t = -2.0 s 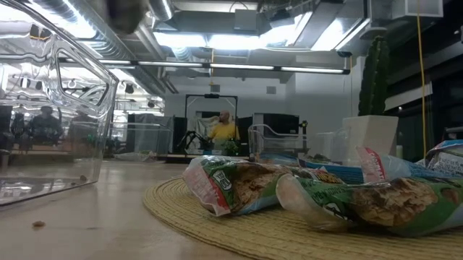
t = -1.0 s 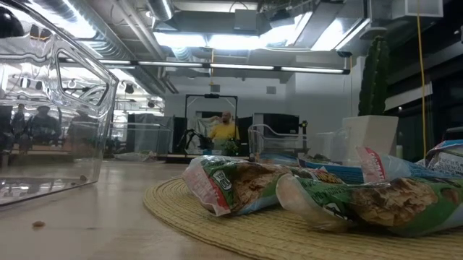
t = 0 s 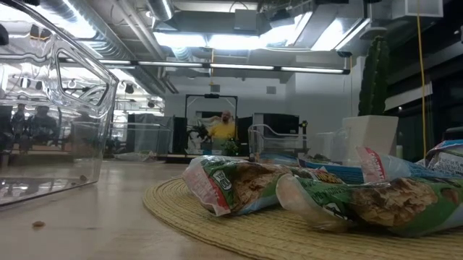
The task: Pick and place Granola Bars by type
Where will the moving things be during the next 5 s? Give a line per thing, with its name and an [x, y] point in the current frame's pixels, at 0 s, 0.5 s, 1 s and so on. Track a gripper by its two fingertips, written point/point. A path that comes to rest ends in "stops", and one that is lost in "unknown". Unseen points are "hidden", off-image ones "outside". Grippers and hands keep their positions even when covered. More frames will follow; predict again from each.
blue granola bar: [351, 174] [351, 174] [351, 174] [351, 174] [357, 172] [362, 170] [370, 155] [376, 69] hidden hidden hidden
robot's left gripper: outside [34, 45]/outside [82, 32]/[59, 18] [86, 30]/[65, 17] [86, 30]/[65, 17] [86, 30]/[65, 17] [87, 29]/[67, 17] [87, 30]/[67, 17] [87, 29]/[66, 17] [87, 29]/[66, 17] [90, 29]/[70, 17]
robot's right gripper: outside [381, 25]/[347, 33] [339, 132]/[317, 129] [325, 146]/[306, 143] [322, 172]/[301, 166] [317, 175]/[304, 172] [313, 172]/[312, 172] [319, 78]/[318, 78] outside outside outside

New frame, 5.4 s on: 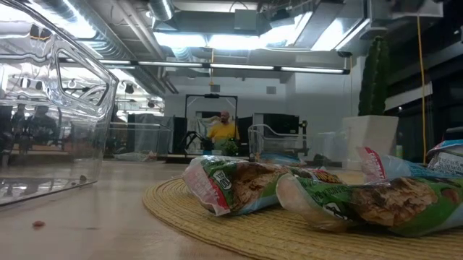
blue granola bar: hidden hidden hidden hidden hidden hidden hidden hidden [129, 13] [57, 17] hidden
robot's left gripper: [147, 4]/outside outside outside outside outside outside outside outside outside [71, 6]/[68, 3] outside

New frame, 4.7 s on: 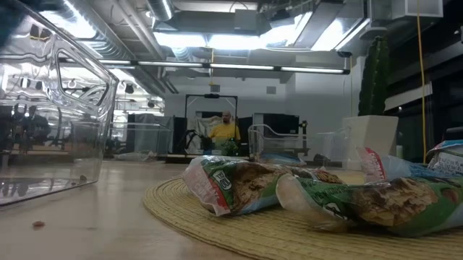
blue granola bar: [9, 20] hidden hidden [4, 162] stops
robot's left gripper: [14, 19]/[11, 16] outside outside outside outside [50, 25]/[21, 4] outside outside outside outside outside
robot's right gripper: outside outside outside outside outside [318, 63]/[276, 58] [272, 143]/[229, 123] [261, 168]/[225, 153] [264, 173]/[228, 155] [264, 169]/[232, 157] [245, 158]/[226, 149]

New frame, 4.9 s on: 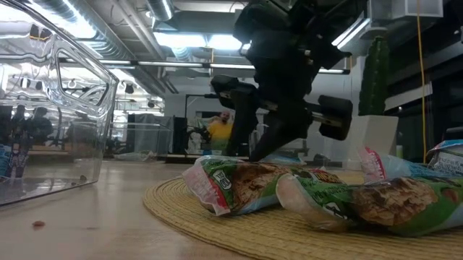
white and brown granola bar: hidden hidden hidden hidden hidden [231, 25] hidden hidden hidden hidden [304, 4]
green Chewy granola bar: [260, 186] [260, 186] [257, 186] [245, 184] [232, 181] stops
green Chewy granola bar: [383, 204] [383, 204] [382, 204] [368, 201] [347, 195] stops
light blue granola bar with red end: [412, 172] [412, 172] [411, 172] [393, 171] [367, 170] stops
blue and white granola bar: [450, 158] [450, 158] [449, 158] [441, 159] [431, 161] stops
round woven placemat: [340, 211] [340, 211] [337, 211] [330, 210] [322, 209] stops
robot's left gripper: outside outside outside outside outside [91, 10]/[74, 1] [91, 13]/[75, 4] [91, 13]/[75, 3] [90, 12]/[73, 1] [92, 10]/[77, 0] [93, 10]/[77, 0]
robot's right gripper: [250, 161]/[229, 152] [245, 157]/[226, 150] [251, 175]/[220, 162] [243, 182]/[222, 173] [237, 149]/[233, 147] outside outside outside outside outside outside

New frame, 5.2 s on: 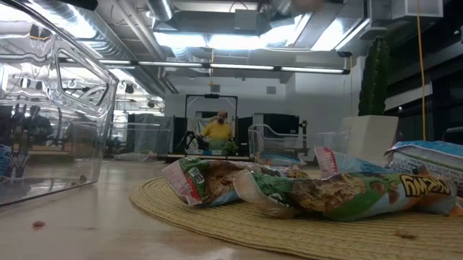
white and brown granola bar: [304, 4] [277, 66] [294, 113] [296, 137] [295, 137] [292, 134] [288, 152] [287, 157] stops
robot's left gripper: [94, 9]/outside [94, 10]/[79, 0] [94, 10]/[78, 0] [96, 8]/outside [95, 8]/outside [93, 10]/[78, 1] [91, 30]/[75, 26] [94, 25]/[79, 21] [99, 18]/[85, 14] [98, 16]/[84, 10] [96, 17]/[79, 13]
robot's right gripper: [282, 1]/[280, 2] [284, 61]/[285, 61] [304, 106]/[305, 105] [303, 132]/[304, 131] [297, 128]/[301, 125] [294, 108]/[300, 100] [299, 113]/[304, 108] [279, 96]/[275, 94] [272, 78]/[265, 77] [308, 67]/[284, 69] outside/[431, 1]

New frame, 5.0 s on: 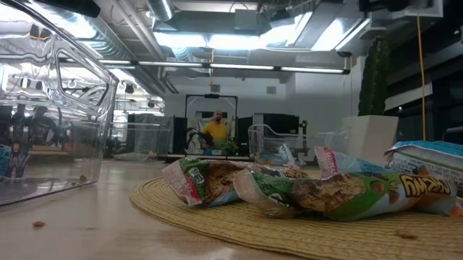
blue and white granola bar: [431, 161] [431, 162] [431, 162] [431, 162] [422, 156] [412, 149] [405, 151] [400, 157] [394, 164] [393, 153] [393, 131]
robot's left gripper: [96, 17]/[79, 13] [97, 15]/[79, 15] [99, 6]/[79, 4] [99, 4]/outside [99, 2]/outside stops
robot's right gripper: outside/[431, 1] outside/[406, 51] [439, 168]/[357, 157] [428, 172]/[394, 169] [412, 134]/[411, 134] [389, 97]/[388, 97] [387, 100]/[362, 99] [411, 124]/[358, 119] [407, 150]/[353, 133] [385, 172]/[339, 153] [349, 155]/[333, 148]

